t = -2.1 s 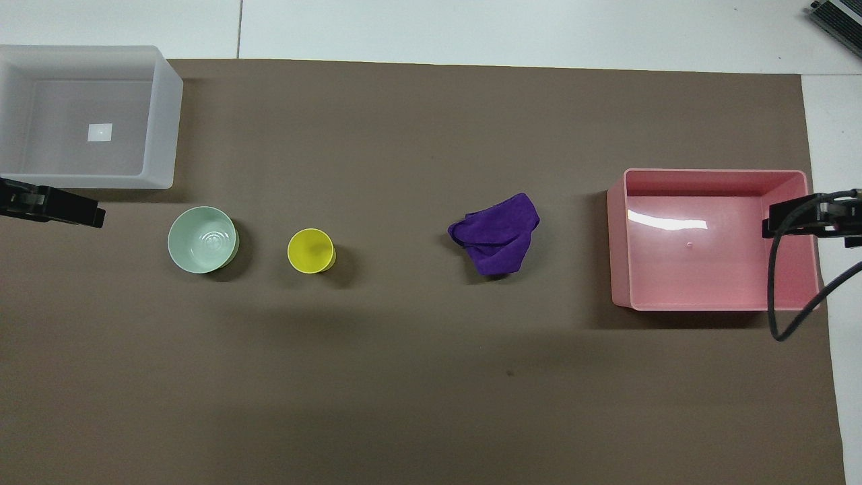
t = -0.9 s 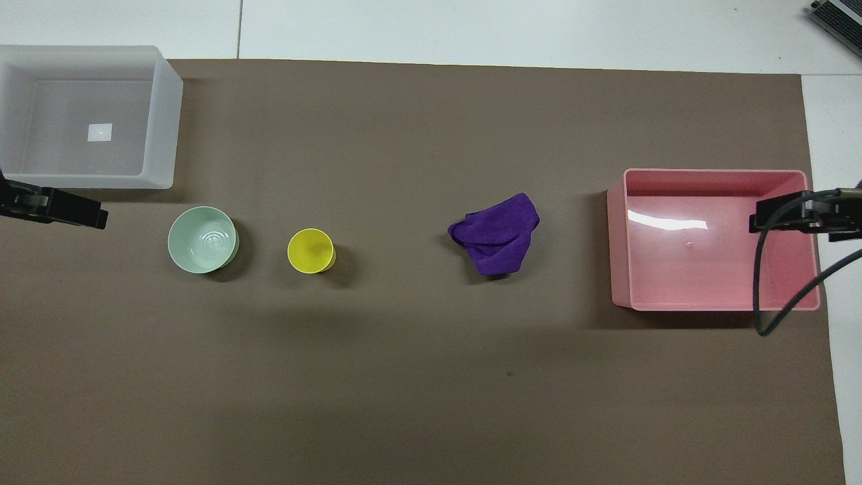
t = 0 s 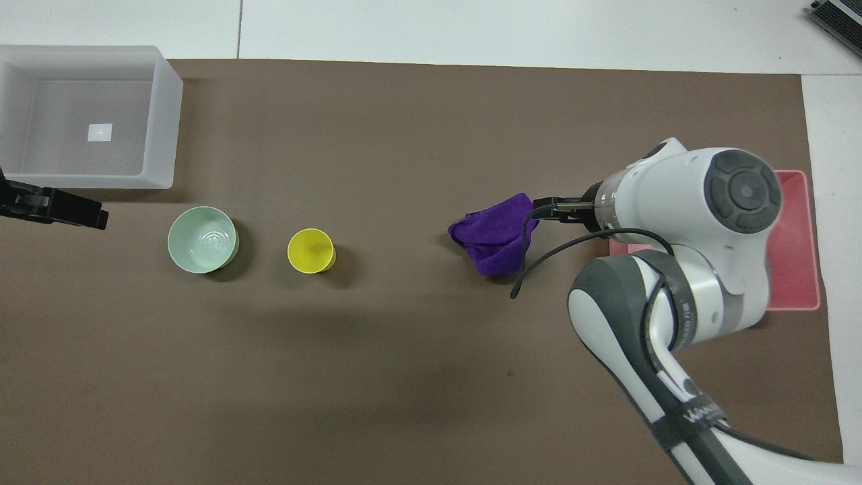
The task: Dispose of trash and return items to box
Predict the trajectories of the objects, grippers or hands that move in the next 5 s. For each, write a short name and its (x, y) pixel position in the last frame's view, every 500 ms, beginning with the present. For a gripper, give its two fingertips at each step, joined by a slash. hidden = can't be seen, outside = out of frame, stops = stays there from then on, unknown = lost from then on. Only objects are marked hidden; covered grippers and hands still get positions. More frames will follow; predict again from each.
purple cloth: (496, 234) (496, 234) (496, 234) (495, 236) (506, 237) (535, 233) (649, 207) (703, 202) (718, 244) (696, 255) (699, 256)
pale green bowl: (203, 240) (203, 240) (203, 240) (203, 240) (203, 240) (203, 240) (203, 240) (203, 240) (209, 232) (174, 190) (98, 115)
robot's left gripper: (99, 218)/(26, 208) (102, 219)/(29, 209) (134, 223)/(66, 212) (164, 246)/(104, 237) (181, 256)/(126, 254) (189, 238)/(140, 253) (192, 233)/(149, 252) (181, 243)/(177, 244) (175, 235)/(174, 235) (136, 198)/(134, 199) (64, 128)/(63, 128)
robot's right gripper: (589, 216)/(538, 213) (553, 226)/(506, 223) (530, 231)/(487, 231) (512, 234)/(499, 234) (508, 236)/(505, 236) (547, 223)/(544, 223) (678, 195)/(674, 194) (765, 212)/(762, 212) (718, 245)/(715, 244) (729, 238)/(692, 235) (738, 223)/(681, 217)

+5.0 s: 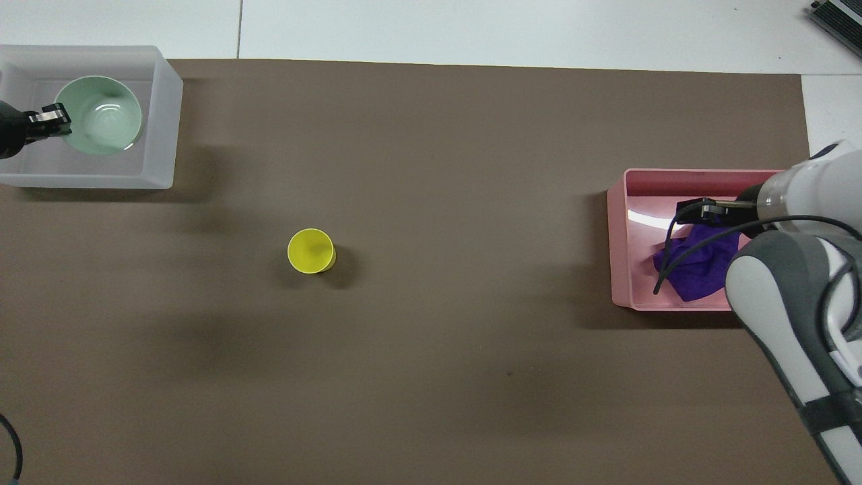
pale green bowl: (98, 115) (81, 90) (81, 83) (92, 100) (103, 115) (104, 119) (102, 119) hidden hidden (102, 119) (102, 119)
robot's left gripper: (64, 128)/(63, 128) (29, 85)/(28, 86) (48, 93)/(47, 93) (68, 115)/(67, 115) (74, 124)/(67, 127) (63, 118)/(37, 128) (116, 142)/(86, 149) (211, 182)/(178, 184) (269, 222)/(225, 221) (289, 235)/(248, 236) (309, 247)/(276, 249)
robot's right gripper: (738, 223)/(681, 217) (835, 225)/(762, 215) outside/(798, 222) (858, 242)/(781, 232) stops

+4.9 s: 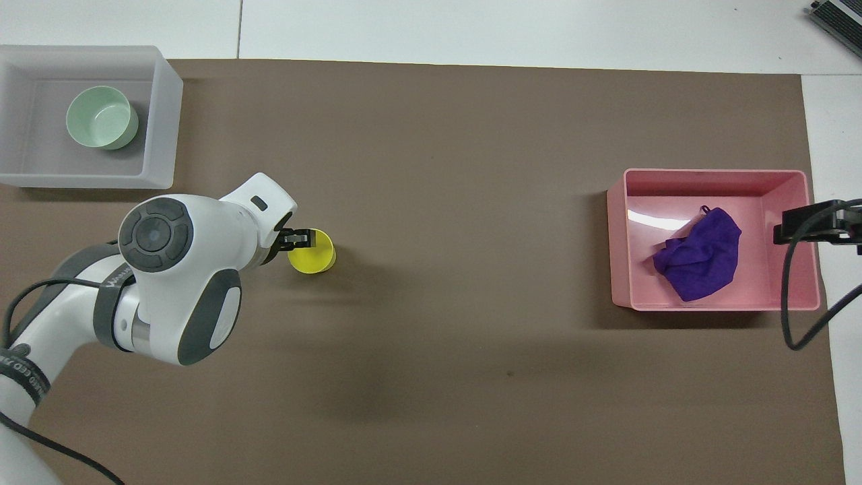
yellow cup: (311, 251) (314, 252) (277, 220) (191, 176) (94, 132) (57, 109) (66, 104) (82, 116) stops
robot's left gripper: (308, 245)/(273, 246) (294, 249)/(293, 249) (237, 208)/(235, 208) (114, 157)/(112, 157) (34, 123)/(32, 123) (12, 107)/(11, 108) (39, 108)/(38, 108) (62, 123)/(59, 124) (75, 109)/(31, 122) (101, 134)/(42, 135) (123, 162)/(59, 152)

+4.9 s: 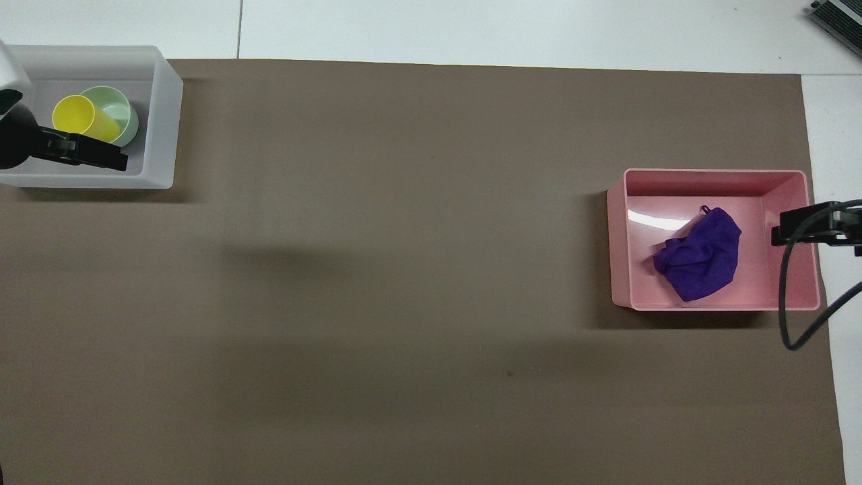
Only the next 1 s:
robot's left gripper: (118, 159)/(55, 150) (132, 184)/(65, 168) (113, 212)/(44, 199)

